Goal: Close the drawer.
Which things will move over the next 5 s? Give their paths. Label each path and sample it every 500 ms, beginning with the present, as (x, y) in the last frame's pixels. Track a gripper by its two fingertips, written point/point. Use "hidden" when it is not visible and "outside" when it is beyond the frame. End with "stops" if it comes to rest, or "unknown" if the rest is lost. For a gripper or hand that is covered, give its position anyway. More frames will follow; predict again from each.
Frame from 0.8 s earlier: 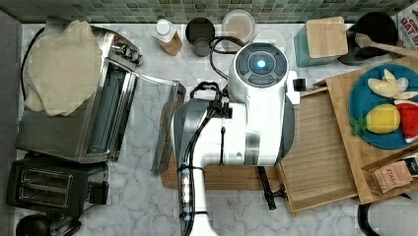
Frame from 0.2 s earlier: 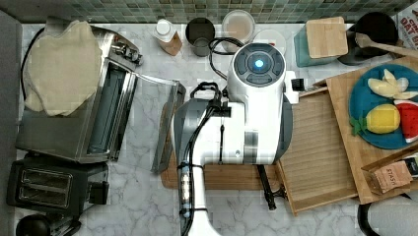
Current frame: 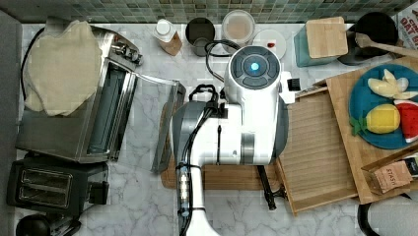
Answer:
wooden drawer with black handle: (308, 151) (308, 151) (308, 151) (308, 151) (308, 151) (308, 151) (310, 150) (316, 148) (339, 141) (358, 135) (361, 134)
gripper: (246, 112)/(241, 108) (239, 119)/(234, 117) (233, 135)/(227, 134) (233, 142)/(227, 142) (237, 164)/(232, 165) (243, 162)/(238, 164) (259, 162)/(254, 163) (266, 159)/(262, 161) (288, 152)/(283, 153) (323, 144)/(318, 144) (322, 143)/(317, 143)

